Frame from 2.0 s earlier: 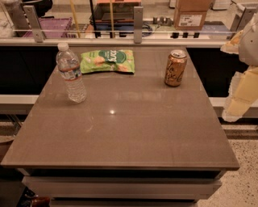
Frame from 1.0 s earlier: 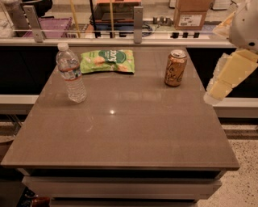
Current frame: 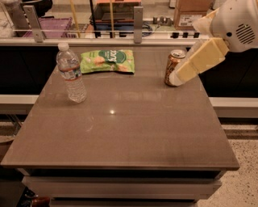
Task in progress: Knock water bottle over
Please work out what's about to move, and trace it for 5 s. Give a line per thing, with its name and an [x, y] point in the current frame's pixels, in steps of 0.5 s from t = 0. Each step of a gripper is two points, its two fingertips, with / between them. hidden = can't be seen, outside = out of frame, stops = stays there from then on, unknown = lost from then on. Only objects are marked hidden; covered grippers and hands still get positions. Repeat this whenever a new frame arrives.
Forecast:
robot gripper with yellow fingers: [173, 81]/[193, 25] [157, 74]/[187, 20] [145, 81]/[175, 26] [129, 87]/[159, 34] [117, 90]/[150, 41] [105, 93]/[141, 48] [98, 94]/[134, 54] [92, 91]/[125, 54] [84, 87]/[116, 51] [75, 85]/[107, 49] [65, 84]/[99, 48]

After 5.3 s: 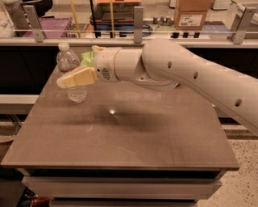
clear plastic water bottle: [72, 74] [72, 74] [69, 75] [66, 76] [64, 77] [63, 77] [65, 77] [73, 74] [80, 73] [86, 72] [92, 70]
robot gripper with yellow fingers: [59, 83]/[93, 48] [50, 88]/[86, 53] [48, 85]/[78, 57] [49, 79]/[69, 61] [49, 76]/[66, 62] [49, 76]/[65, 63] [50, 74]/[67, 62] [59, 72]/[73, 60] [65, 71]/[79, 59] [71, 71]/[83, 59] [76, 72]/[87, 60]

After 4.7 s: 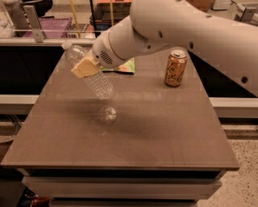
clear plastic water bottle: [88, 72] [94, 69] [97, 72] [99, 78] [100, 84] [96, 86] [92, 89] [88, 90] [85, 94] [83, 96] [83, 96]
robot gripper with yellow fingers: [73, 72]/[85, 59] [78, 72]/[89, 60] [80, 75]/[90, 63] [82, 81]/[91, 67] [84, 86]/[92, 72] [79, 90]/[88, 75] [75, 93]/[83, 78] [71, 95]/[80, 81] [68, 100]/[77, 85] [66, 103]/[75, 87] [66, 104]/[75, 87]

